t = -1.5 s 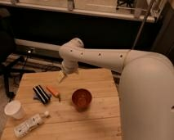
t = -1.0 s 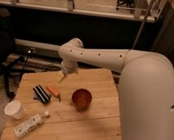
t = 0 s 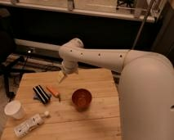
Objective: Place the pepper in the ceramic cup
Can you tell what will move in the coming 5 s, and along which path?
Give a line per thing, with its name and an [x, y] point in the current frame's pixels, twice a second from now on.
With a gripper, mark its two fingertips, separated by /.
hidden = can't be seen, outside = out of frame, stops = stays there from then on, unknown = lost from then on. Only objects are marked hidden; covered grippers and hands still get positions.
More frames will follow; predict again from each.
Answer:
robot's right gripper: [59, 82]/[75, 73] [59, 82]/[75, 73] [51, 88]/[63, 75] [46, 93]/[56, 79] [48, 95]/[59, 82] [51, 91]/[63, 79] [52, 93]/[64, 81] [53, 95]/[64, 82] [54, 96]/[66, 83] [57, 94]/[69, 82] [56, 96]/[68, 83]

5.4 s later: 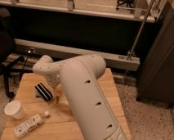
orange chili pepper: [57, 93] [57, 93] [57, 93] hidden hidden hidden hidden hidden hidden hidden [57, 85]
robot's right gripper: [54, 96]/[66, 83] [53, 96]/[64, 84] [56, 93]/[60, 89] [57, 92]/[58, 91] [55, 93]/[58, 89] [55, 94]/[58, 90] [54, 94]/[58, 89] [53, 95]/[59, 88] [52, 96]/[58, 89] [55, 93]/[57, 91] [58, 89]/[60, 88]

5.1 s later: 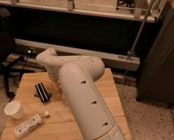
orange chili pepper: [57, 85] [42, 82] [26, 79] [13, 80] [8, 82] [6, 85] [2, 96] [2, 101] [4, 103] [5, 104] [5, 104]
robot's right gripper: [59, 87]/[61, 86] [50, 79]/[52, 78] [34, 82]/[36, 80] [19, 85]/[21, 84] [13, 86]/[14, 85] [12, 87]/[14, 85] [1, 98]/[2, 96] [1, 103]/[2, 101] [7, 105]/[8, 103] [8, 108]/[9, 105] [8, 107]/[9, 105]

